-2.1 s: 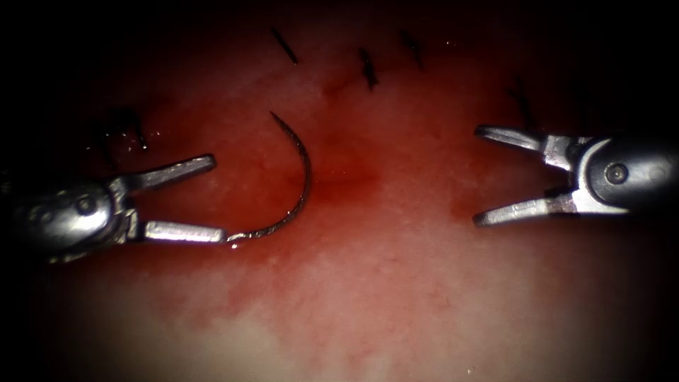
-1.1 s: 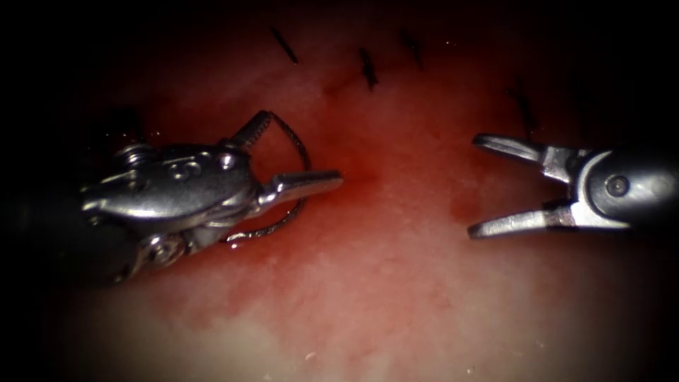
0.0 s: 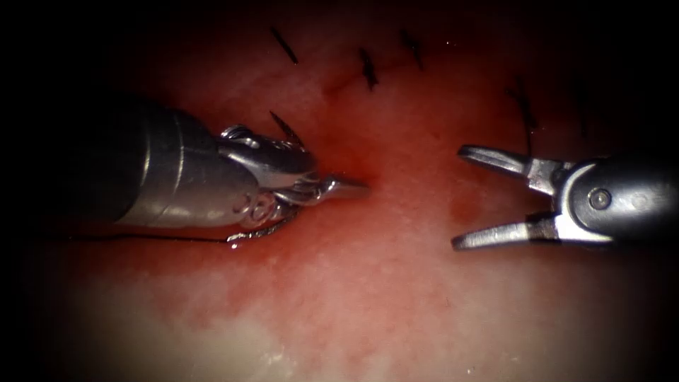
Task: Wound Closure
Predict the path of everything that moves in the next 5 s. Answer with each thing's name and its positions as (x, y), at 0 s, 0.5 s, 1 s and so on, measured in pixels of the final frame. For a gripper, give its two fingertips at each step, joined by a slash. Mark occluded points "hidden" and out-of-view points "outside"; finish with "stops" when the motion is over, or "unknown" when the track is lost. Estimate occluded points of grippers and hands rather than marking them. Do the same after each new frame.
curved suture needle: (289, 185) (289, 185) (300, 167) (312, 159) (317, 185) (301, 194) (306, 192) (321, 196) (326, 201) (326, 200) (330, 190)
black suture thread: (136, 238) (136, 238) (141, 230) hidden (210, 74) (205, 66) (226, 57) (245, 54) (246, 54) (233, 62) (206, 79)
left gripper: (300, 152)/(368, 190) (330, 173)/(358, 188) (339, 152)/(346, 156) (339, 148)/(344, 154) (367, 186)/(369, 202) (367, 209)/(365, 231) (369, 220)/(359, 242) (379, 229)/(366, 250) (383, 231)/(369, 253) (387, 225)/(367, 255) (391, 191)/(351, 259)
right gripper: (459, 152)/(452, 244) (450, 156)/(444, 248) (445, 158)/(439, 249) (442, 157)/(437, 249) (452, 154)/(445, 245) (467, 136)/(460, 225) (430, 95)/(417, 174) (367, 84)/(348, 150) (317, 104)/(301, 159) (284, 133)/(273, 175) (285, 142)/(276, 167)

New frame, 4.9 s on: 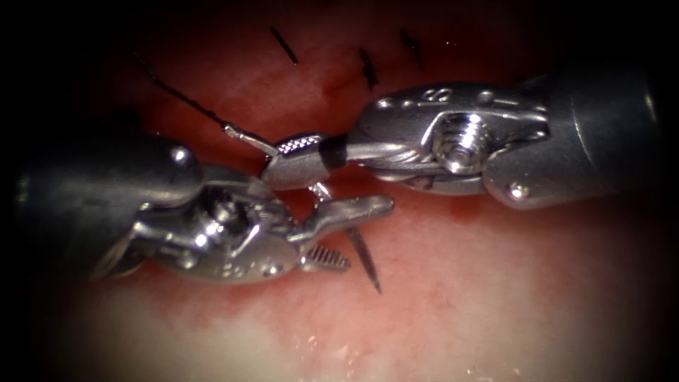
curved suture needle: (317, 195) (380, 167) (387, 134) (393, 108) (388, 111) (363, 117) (350, 148) (364, 174) (365, 171) (358, 148) (351, 125)
black suture thread: (177, 91) (321, 29) hidden hidden hidden hidden (349, 10) (373, 22) (377, 26) (375, 37) (373, 49)
left gripper: (393, 203)/(349, 264) (385, 145)/(360, 237) (421, 142)/(406, 225) (448, 142)/(442, 209) (434, 151)/(433, 184) (408, 160)/(409, 185) (386, 197)/(387, 220) (400, 222)/(399, 246) (397, 223)/(396, 246) (373, 213)/(373, 232) (348, 204)/(349, 219)
right gripper: (273, 150)/(263, 176) (333, 109)/(327, 129) (347, 77)/(340, 92) (358, 52)/(351, 63) (353, 55)/(345, 67) (338, 62)/(330, 80) (365, 95)/(355, 140) (348, 116)/(337, 155) (321, 126)/(314, 149) (316, 95)/(311, 116) (311, 64)/(307, 83)

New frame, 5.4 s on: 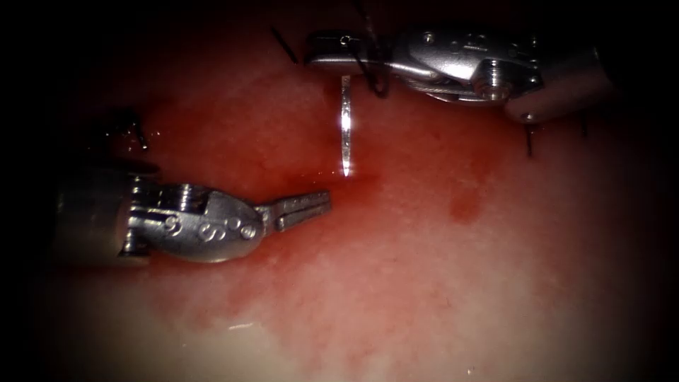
curved suture needle: (346, 106) (340, 99) (329, 115) (322, 150) (319, 166) (320, 174) (322, 182) (320, 186) (317, 191) (320, 195) (328, 197)
black suture thread: (371, 58) (334, 80) (306, 104) (266, 189) (262, 193) (264, 195) (264, 203) (263, 204) (263, 205) (266, 205) (272, 204)
left gripper: (329, 196)/(330, 208) (332, 211)/(333, 222) (325, 220)/(326, 231) (311, 222)/(312, 232) (295, 222)/(296, 232) (290, 222)/(291, 233) (287, 222)/(288, 233) (285, 220)/(286, 231) stops
right gripper: (308, 39)/(304, 56) (308, 34)/(304, 56) (297, 50)/(295, 73) (291, 106)/(289, 129) (290, 126)/(286, 150) (292, 135)/(287, 160) (295, 143)/(289, 171) (294, 149)/(287, 177) (290, 155)/(284, 184) (293, 158)/(287, 188) (302, 161)/(294, 190)

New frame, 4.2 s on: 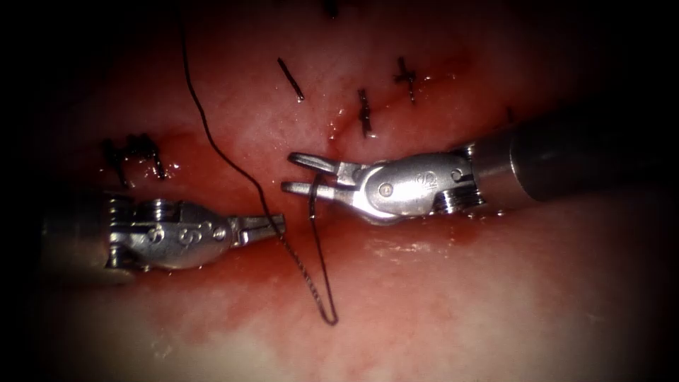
curved suture needle: (316, 193) (323, 196) (331, 198) (331, 198) (332, 203) (332, 205) (333, 207) (333, 209) (333, 208) (335, 205) (339, 200)
black suture thread: (263, 206) (268, 205) (274, 204) (275, 201) (277, 200) (278, 199) (277, 199) (277, 199) (278, 194) (275, 195) (271, 201)
left gripper: (283, 220)/(284, 231) (283, 219)/(284, 230) (282, 219)/(283, 229) (282, 219)/(283, 229) (281, 219)/(282, 229) (281, 218)/(283, 229) (282, 217)/(283, 228) (282, 216)/(284, 227) (284, 216)/(285, 227) (297, 220)/(298, 231) (318, 227)/(319, 238)
right gripper: (289, 157)/(283, 187) (297, 159)/(290, 189) (305, 162)/(297, 191) (308, 162)/(299, 191) (308, 169)/(300, 196) (309, 173)/(303, 198) (311, 176)/(305, 198) (312, 179)/(308, 199) (314, 180)/(310, 200) (340, 178)/(336, 208) (381, 173)/(377, 221)

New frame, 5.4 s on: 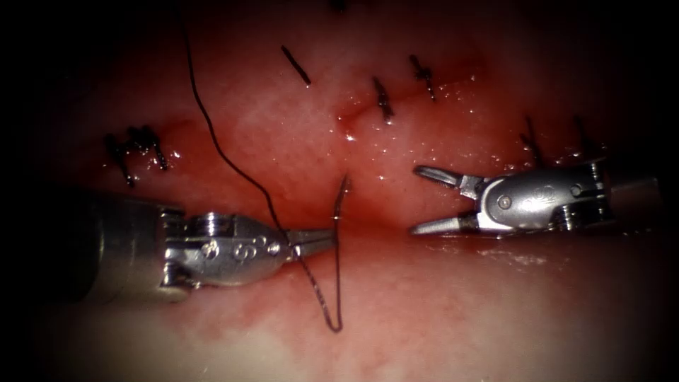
curved suture needle: (342, 196) (335, 190) (329, 185) (322, 177) (322, 170) (332, 163) (333, 155) (328, 147) (322, 140) (328, 141) (336, 145)
black suture thread: (267, 205) (261, 206) (255, 207) (259, 181) (284, 140) (340, 76) (358, 48) (350, 43) (341, 38) (339, 36) (338, 34)
left gripper: (335, 232)/(336, 244) (335, 238)/(335, 249) (334, 244)/(334, 255) (332, 244)/(332, 255) (332, 243)/(332, 254) (334, 241)/(335, 251) (336, 241)/(337, 252) (336, 243)/(337, 253) stops
right gripper: (414, 170)/(411, 231) (370, 156)/(369, 220) (326, 142)/(327, 209) (314, 141)/(313, 178) (310, 134)/(307, 154) (317, 120)/(313, 139) (315, 111)/(310, 129) (308, 105)/(302, 121) (301, 100)/(293, 113) (307, 102)/(301, 113) (317, 106)/(312, 114)

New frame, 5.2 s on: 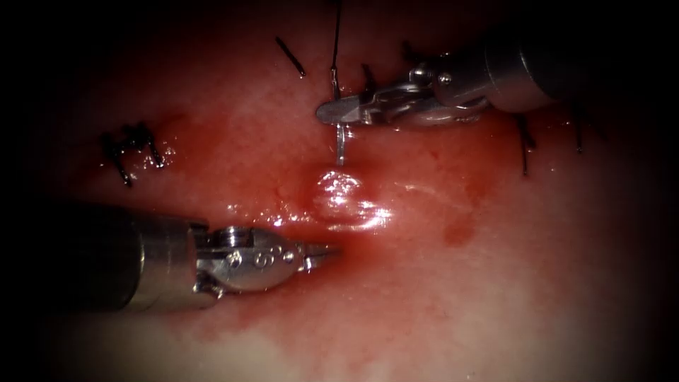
curved suture needle: (339, 146) (341, 151) (331, 178) (332, 186) (336, 194) (336, 187) (336, 186) (336, 186) (336, 183) (335, 175) (333, 196)
black suture thread: (337, 33) (336, 36) (331, 52) (335, 56) (384, 71) (365, 59) (372, 62) (371, 62) (371, 59) (369, 52) (370, 67)
right gripper: (320, 107)/(316, 115) (321, 114)/(317, 122) (311, 151)/(307, 158) (310, 158)/(306, 166) (303, 141)/(300, 161) (310, 133)/(310, 174) (340, 125)/(340, 168) (333, 115)/(331, 158) (307, 110)/(301, 143) (310, 114)/(303, 124) (309, 147)/(303, 156)

